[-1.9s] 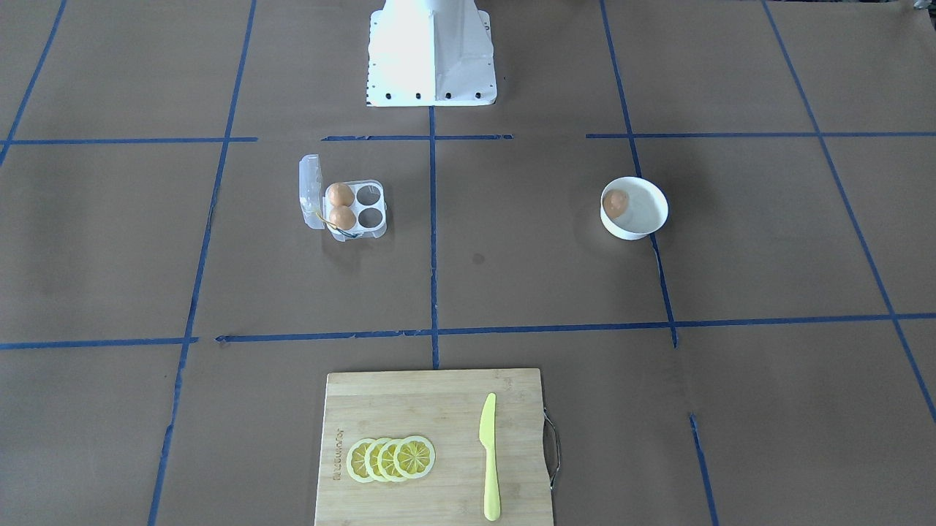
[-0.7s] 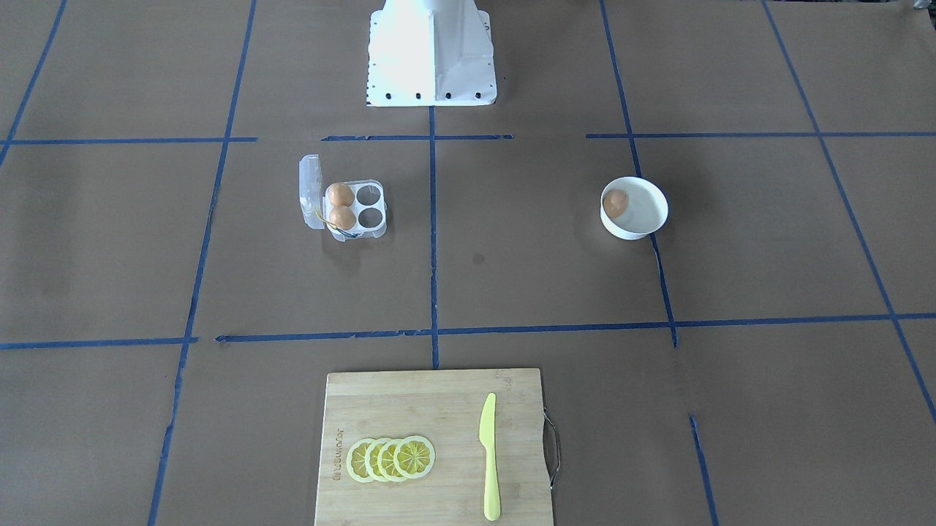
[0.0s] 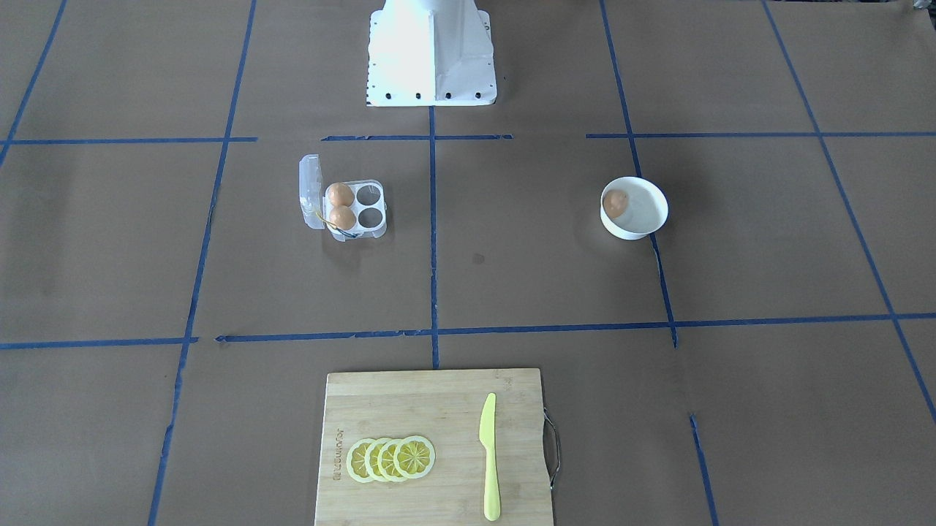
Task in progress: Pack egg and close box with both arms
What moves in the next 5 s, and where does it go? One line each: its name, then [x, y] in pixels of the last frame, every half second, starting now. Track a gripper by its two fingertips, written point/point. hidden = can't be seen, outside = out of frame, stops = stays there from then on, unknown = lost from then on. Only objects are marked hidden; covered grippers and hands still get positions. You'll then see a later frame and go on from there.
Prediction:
robot's left gripper: outside [933, 217]/[884, 200] [797, 211]/[748, 191] [725, 220]/[676, 202] [676, 211]/[643, 195] [655, 209]/[625, 193] [646, 207]/[618, 192] [643, 206]/[616, 192] [633, 205]/[608, 191] [626, 205]/[603, 191] [622, 207]/[602, 195]

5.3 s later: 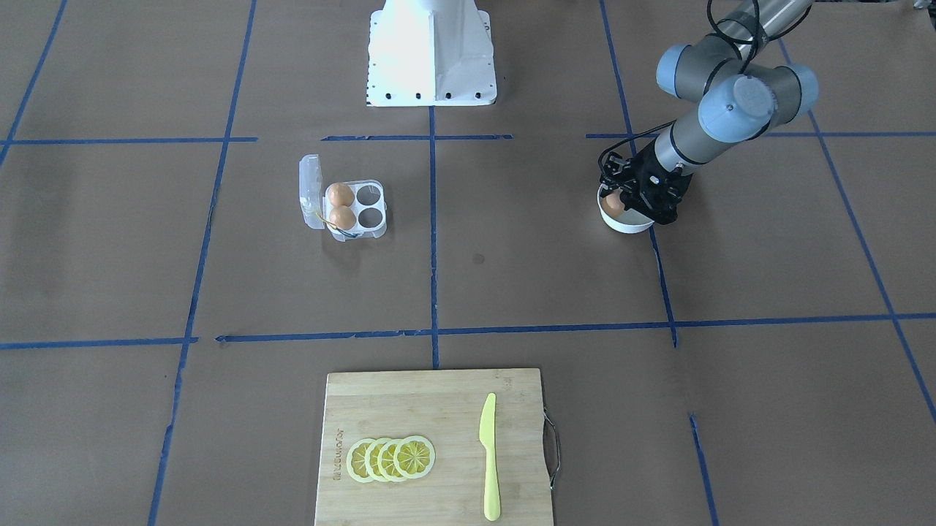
brown egg: [613, 205] [622, 198] [618, 198] [613, 200] [525, 194] [412, 186] [371, 190] [350, 192] [352, 191] stops
robot's left gripper: [624, 206]/[604, 195] [633, 200]/[613, 189] [643, 199]/[622, 187] [617, 205]/[596, 191] [515, 197]/[493, 183] [420, 189]/[397, 176] [370, 197]/[345, 185] stops

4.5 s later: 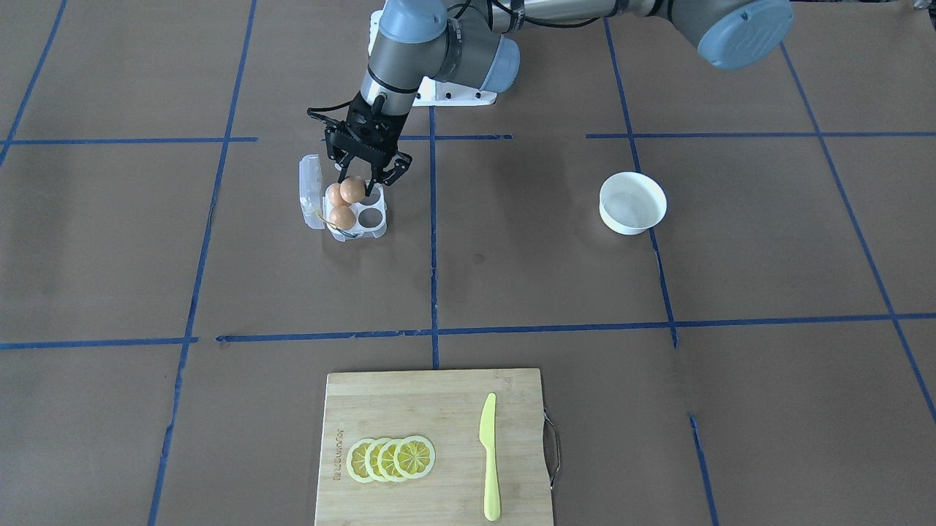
robot's left gripper: [365, 193]/[341, 182] [368, 195]/[345, 184] [374, 196]/[344, 182] [382, 196]/[341, 177] [400, 198]/[358, 175] [446, 228]/[402, 204] [520, 270]/[473, 244] [554, 283]/[507, 256] [559, 284]/[511, 256] [586, 280]/[539, 252] [677, 272]/[634, 241]
robot's right gripper: outside outside outside outside outside [101, 260]/[52, 263] [218, 227]/[176, 231] [308, 205]/[266, 209] [365, 196]/[320, 198] [336, 194]/[291, 195] [239, 211]/[192, 209]

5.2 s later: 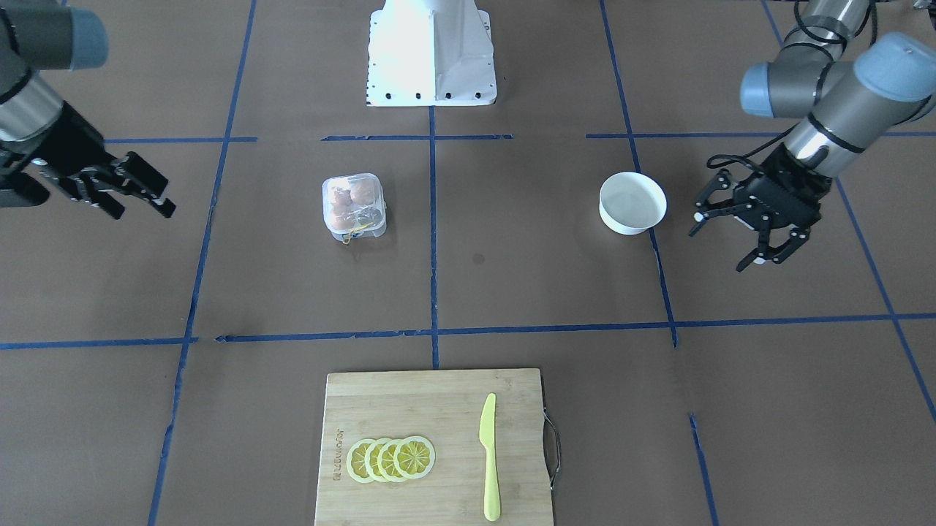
robot's left gripper: [730, 269]/[687, 237] [887, 275]/[837, 240] outside outside outside outside outside outside outside outside outside
robot's right gripper: [177, 216]/[129, 215] [4, 230]/outside outside outside outside outside outside stops

